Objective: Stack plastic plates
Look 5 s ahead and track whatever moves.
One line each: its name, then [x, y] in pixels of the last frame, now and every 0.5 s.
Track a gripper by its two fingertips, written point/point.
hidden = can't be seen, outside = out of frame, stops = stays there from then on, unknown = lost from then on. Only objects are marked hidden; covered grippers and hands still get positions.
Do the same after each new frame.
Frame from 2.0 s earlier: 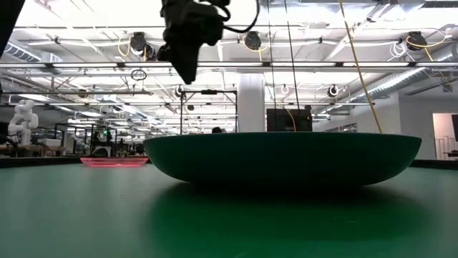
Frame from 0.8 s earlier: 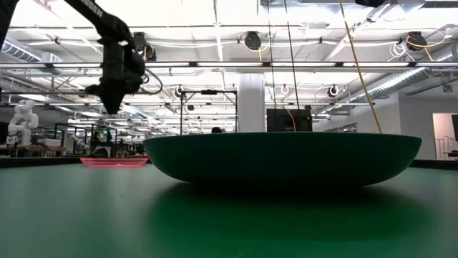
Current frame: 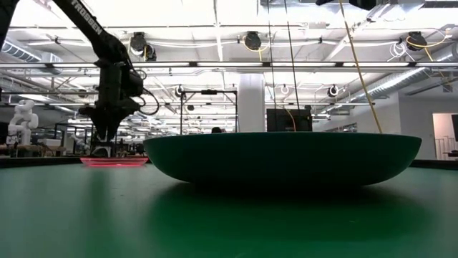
translucent pink plastic plate: [114, 162] [114, 162] [114, 162] [104, 157] [100, 163] [100, 163] [100, 163] [100, 163] [98, 163] [116, 149] [147, 126]
robot's left gripper: [104, 139]/[113, 138] [104, 150]/[113, 150] [108, 154]/[117, 154] [114, 162]/[119, 162] [130, 160]/[135, 159] [129, 137]/[132, 136] [135, 140]/[132, 138] [150, 149]/[138, 147] [147, 152]/[133, 148] [134, 163]/[122, 160] [141, 153]/[140, 153]
robot's right gripper: outside outside/[316, 4] [312, 1]/[315, 7] outside/[315, 5] outside/[316, 5] outside/[316, 5] outside/[316, 5] outside/[316, 5] [318, 4]/[320, 9] stops

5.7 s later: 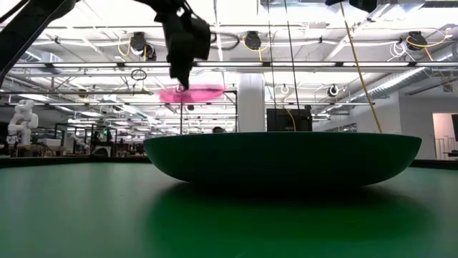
translucent pink plastic plate: [191, 94] [220, 54] [241, 30] [250, 31] [259, 32] [260, 60] [259, 95] [258, 130] [256, 133] [255, 135] hidden
robot's left gripper: [186, 90]/[186, 90] [207, 49]/[207, 49] [217, 30]/[218, 30] [228, 24]/[228, 24] [223, 26]/[223, 26] [232, 53]/[232, 53] [241, 67]/[241, 67] [239, 75]/[244, 71] [245, 60]/[251, 53] [246, 117]/[248, 115] [254, 132]/[257, 131]

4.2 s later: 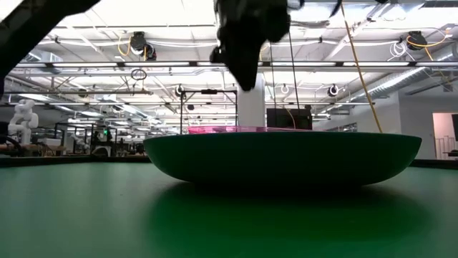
robot's left gripper: [247, 86]/[250, 83] [250, 122]/[252, 121] [251, 120]/[254, 119] [258, 0]/outside outside outside outside [159, 4]/[159, 3] [135, 39]/[135, 39] [128, 51]/[128, 51] [116, 65]/[116, 64]
robot's right gripper: outside outside outside outside outside outside outside outside [363, 21]/[363, 21] [364, 56]/[364, 56] [366, 66]/[366, 66]

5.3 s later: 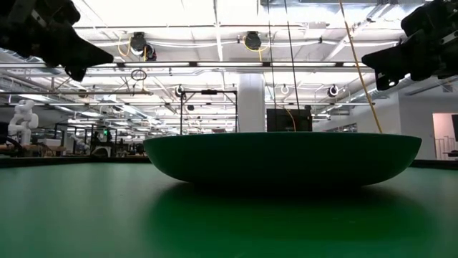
robot's left gripper: [112, 58]/[112, 58] [112, 61]/[112, 60] [108, 43]/[107, 43] [107, 59]/[107, 58] [107, 61]/[107, 60] stops

